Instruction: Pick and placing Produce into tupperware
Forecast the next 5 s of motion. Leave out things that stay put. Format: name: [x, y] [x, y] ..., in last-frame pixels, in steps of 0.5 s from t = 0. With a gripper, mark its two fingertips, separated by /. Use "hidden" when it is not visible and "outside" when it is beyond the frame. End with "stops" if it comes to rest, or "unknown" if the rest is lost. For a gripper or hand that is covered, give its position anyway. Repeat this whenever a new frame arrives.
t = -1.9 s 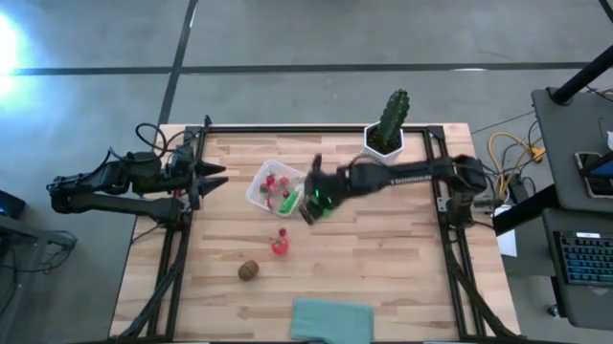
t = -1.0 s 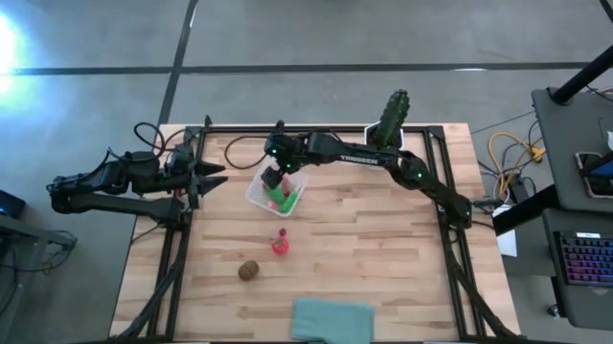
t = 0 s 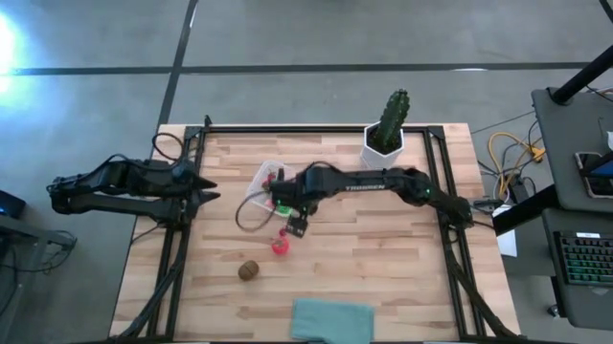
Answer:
robot's right gripper: [297, 223]/[304, 207] [292, 241]/[297, 226] [291, 239]/[297, 227] [281, 239]/[287, 227] [283, 246]/[282, 232] [291, 238]/[286, 225] [285, 239]/[278, 228] [284, 233]/[277, 221] [283, 235]/[275, 224] [281, 235]/[275, 223] [285, 233]/[282, 226]

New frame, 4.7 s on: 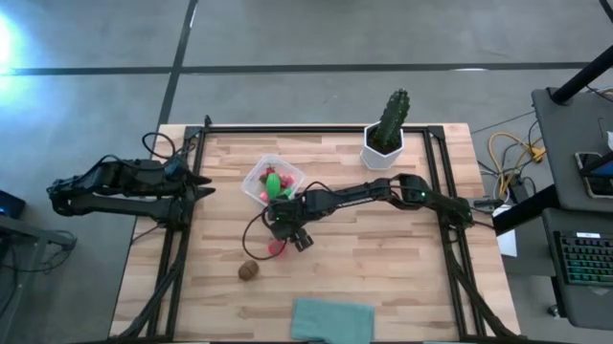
robot's right gripper: [285, 235]/[279, 224] [285, 232]/[282, 227] [282, 232]/[279, 226] [279, 235]/[274, 225] [279, 237]/[275, 229] [279, 236]/[276, 229] [278, 233]/[276, 228] [270, 218]/[269, 213] [274, 183]/[277, 174] [284, 228]/[281, 213] [278, 247]/[277, 227]

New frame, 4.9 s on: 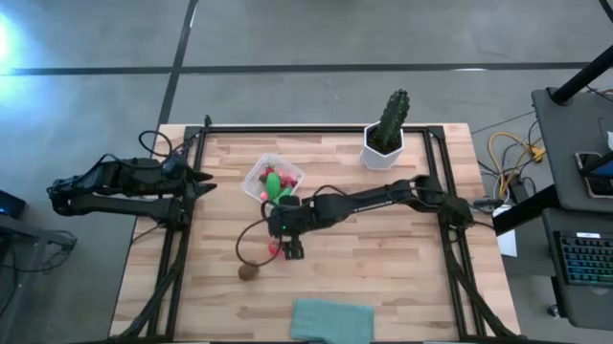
red toy tomato: [277, 247] [277, 248] [278, 248] [278, 248] [277, 237] [273, 192] [279, 188] [284, 184] [288, 181] stops
robot's left gripper: [213, 178]/[217, 185] [213, 178]/[217, 186] [213, 179]/[216, 187] [213, 179]/[216, 187] [213, 179]/[216, 187] [213, 179]/[216, 186] [213, 179]/[216, 187] [214, 185]/[216, 193] [221, 206]/[222, 214] [228, 226]/[228, 234] [239, 243]/[244, 250]
robot's right gripper: [279, 243]/[278, 225] [275, 256]/[273, 236] [275, 258]/[275, 239] [275, 256]/[275, 240] [268, 253]/[269, 236] [268, 186]/[275, 173] [273, 184]/[281, 167] [275, 234]/[270, 214] [283, 217]/[285, 195] [313, 184]/[324, 161] [336, 180]/[347, 158]

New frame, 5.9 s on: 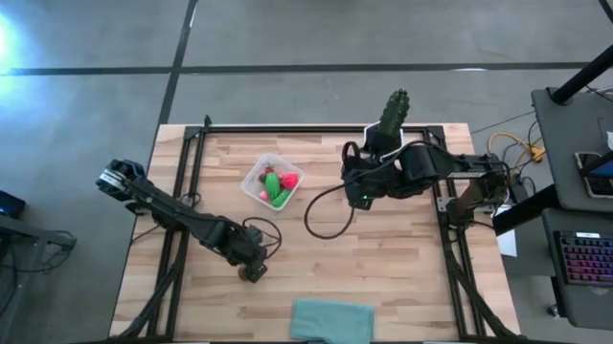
brown toy kiwi: [248, 270] hidden hidden hidden hidden hidden hidden [263, 179] [263, 182] [259, 186] [259, 186]
robot's left gripper: [246, 260]/[257, 272] [244, 270]/[255, 283] [246, 271]/[257, 284] [251, 266]/[262, 279] [249, 269]/[260, 281] [250, 270]/[259, 281] [252, 227]/[263, 237] [257, 174]/[267, 184] [260, 175]/[269, 187] [260, 171]/[272, 187] [251, 175]/[245, 196]
robot's right gripper: [349, 176]/[358, 151] [350, 178]/[357, 154] [350, 178]/[357, 154] [349, 178]/[356, 154] [348, 178]/[356, 154] [348, 178]/[355, 154] [348, 178]/[355, 154] [348, 182]/[357, 158] [347, 183]/[358, 160] [347, 183]/[357, 160] [350, 211]/[352, 183]

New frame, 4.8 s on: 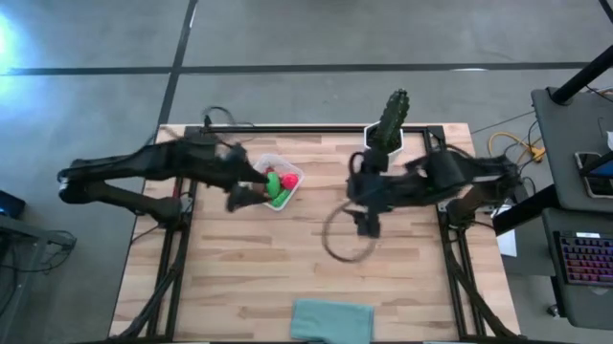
robot's left gripper: [264, 176]/[265, 192] [252, 184]/[244, 203] [221, 190]/[203, 210] [213, 191]/[198, 213] [213, 194]/[198, 216] [218, 196]/[204, 217] [219, 197]/[205, 218] [223, 199]/[210, 220] stops
robot's right gripper: [344, 205]/[348, 178] [349, 232]/[345, 208] [383, 193]/[382, 172] [408, 208]/[398, 187] [405, 212]/[396, 195] [396, 217]/[389, 201] [391, 221]/[385, 205] stops

